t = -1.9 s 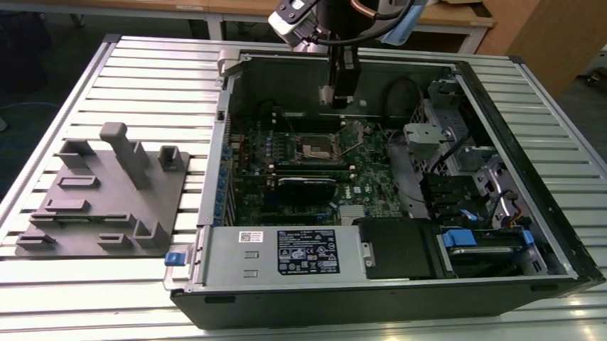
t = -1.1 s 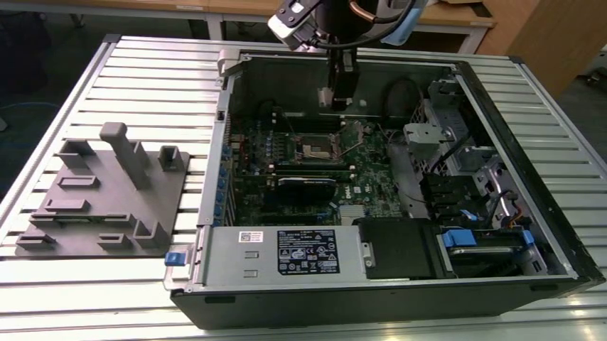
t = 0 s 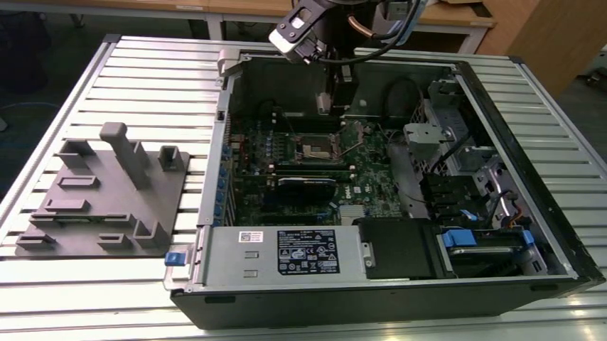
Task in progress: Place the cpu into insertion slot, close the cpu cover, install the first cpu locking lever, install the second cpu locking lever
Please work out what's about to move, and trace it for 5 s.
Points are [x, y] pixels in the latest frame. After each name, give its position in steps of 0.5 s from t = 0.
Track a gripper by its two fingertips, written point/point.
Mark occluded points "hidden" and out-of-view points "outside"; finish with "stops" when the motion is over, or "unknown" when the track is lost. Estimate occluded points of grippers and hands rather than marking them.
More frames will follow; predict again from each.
gripper: [334, 121]/[331, 102] [334, 123]/[330, 104] [333, 127]/[330, 108] [333, 129]/[329, 110] [333, 131]/[329, 112] stops

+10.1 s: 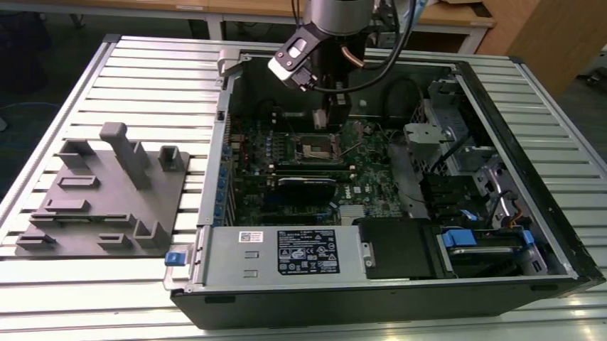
cpu chip: [322, 118] [322, 121] [321, 124] [320, 128] [320, 130] [320, 131] [320, 131] [319, 132] [318, 134] [318, 137] [317, 139]
gripper: [330, 139]/[327, 120] [329, 141]/[326, 123] [328, 144]/[325, 125] [327, 147]/[325, 129] [327, 149]/[324, 131] [327, 150]/[324, 131] [327, 150]/[324, 132] [327, 150]/[324, 132] [326, 153]/[323, 135] [324, 156]/[321, 138] [323, 157]/[320, 139]

